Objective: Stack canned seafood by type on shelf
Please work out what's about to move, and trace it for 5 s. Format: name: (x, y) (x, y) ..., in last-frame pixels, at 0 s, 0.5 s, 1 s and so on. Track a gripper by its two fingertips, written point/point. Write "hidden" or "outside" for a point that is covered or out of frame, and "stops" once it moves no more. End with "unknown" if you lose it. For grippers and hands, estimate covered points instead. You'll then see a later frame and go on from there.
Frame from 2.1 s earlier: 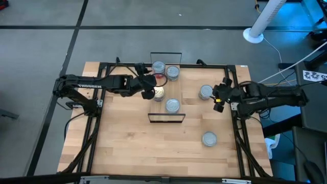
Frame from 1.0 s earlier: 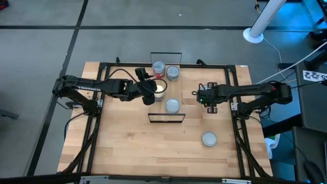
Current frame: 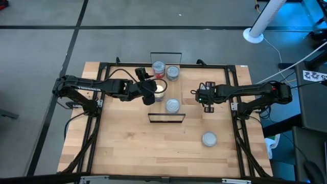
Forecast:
silver-lidded tin can: (205, 91) (205, 91) (205, 90) (205, 89) (203, 89) (200, 88) (191, 84) (177, 95) (173, 102) stops
robot's right gripper: (205, 98)/(205, 95) (205, 99)/(205, 95) (206, 96)/(206, 94) (206, 94)/(206, 94) (203, 95)/(203, 95) (201, 93)/(201, 93) (194, 89)/(194, 89) (182, 99)/(182, 99) (178, 106)/(178, 106) (178, 108)/(178, 108) (179, 106)/(178, 103)

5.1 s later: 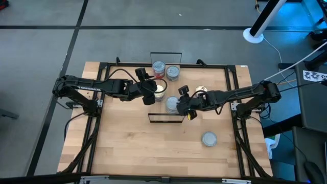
robot's left gripper: (154, 77)/(156, 85) (154, 77)/(156, 85) (155, 79)/(158, 88) (158, 86)/(159, 95) stops
robot's right gripper: (179, 103)/(178, 100) (189, 95)/(188, 92) (205, 95)/(205, 92) (202, 100)/(202, 97) (200, 99)/(201, 97) (202, 99)/(202, 96) (202, 99)/(202, 96) (202, 99)/(202, 96) (201, 97)/(201, 95) stops

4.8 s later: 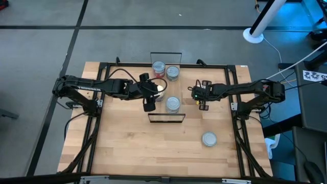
gold pull-tab can: hidden hidden hidden (185, 77) (175, 83) (165, 88) (162, 89) (159, 89) stops
robot's left gripper: (158, 87)/(160, 95) (158, 87)/(160, 95) (158, 87)/(159, 95) (156, 85)/(157, 94) (150, 80)/(151, 90) stops
robot's right gripper: (201, 96)/(201, 96) (198, 95)/(198, 95) (196, 90)/(196, 90) (192, 82)/(192, 82) (180, 87)/(180, 87) (166, 94)/(166, 94) stops

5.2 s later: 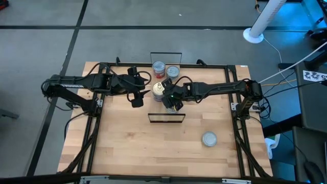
robot's left gripper: (149, 81)/(150, 90) (149, 81)/(150, 90) (149, 83)/(150, 93) (150, 101)/(151, 111) (163, 123)/(162, 134) (174, 139)/(173, 149) (176, 141)/(175, 151) stops
robot's right gripper: (164, 93)/(164, 93) (164, 94)/(163, 91) (169, 89)/(168, 86) (186, 116)/(185, 112) (206, 150)/(205, 146) (212, 151)/(212, 147) (213, 148)/(212, 144) (211, 148)/(211, 144) (208, 144)/(208, 140) (208, 140)/(208, 139) (208, 140)/(208, 140)

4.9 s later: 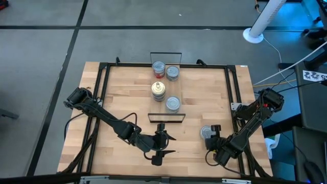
silver-lidded tin can: (207, 133) (204, 132) (200, 132) (197, 132) (196, 134) (195, 136) (193, 139) (191, 140) (190, 141) (188, 142) (186, 144)
robot's left gripper: (176, 140)/(175, 151) (176, 140)/(175, 151) (176, 140)/(175, 150) (181, 137)/(180, 147) (183, 145)/(181, 153) (188, 148)/(185, 155) (190, 142)/(188, 150) (190, 143)/(187, 150) (190, 141)/(187, 148) (190, 141)/(187, 147) (188, 145)/(186, 149)
robot's right gripper: (208, 140)/(208, 140) (206, 139)/(206, 139) (201, 136)/(201, 136) (199, 138)/(199, 138) (199, 140)/(199, 140) (197, 142)/(197, 142) (195, 144)/(195, 144) (194, 145)/(194, 145) (192, 144)/(192, 144) (190, 145)/(190, 145) (191, 148)/(190, 146)

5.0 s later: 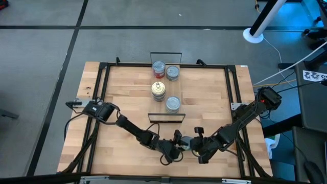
silver-lidded tin can: (186, 144) (188, 149) (186, 133) (175, 106) (174, 101) stops
robot's left gripper: (188, 145)/(186, 149) (188, 151)/(187, 155) (185, 138)/(185, 143) (176, 109)/(175, 114) (176, 100)/(175, 105) (176, 102)/(175, 106) (176, 101)/(174, 106) (176, 100)/(174, 106) (176, 100)/(175, 107) stops
robot's right gripper: (191, 148)/(190, 146) (197, 148)/(195, 142) (197, 135)/(196, 128) (199, 117)/(199, 110) (189, 107)/(188, 101) (184, 97)/(184, 91) (182, 100)/(181, 95) stops

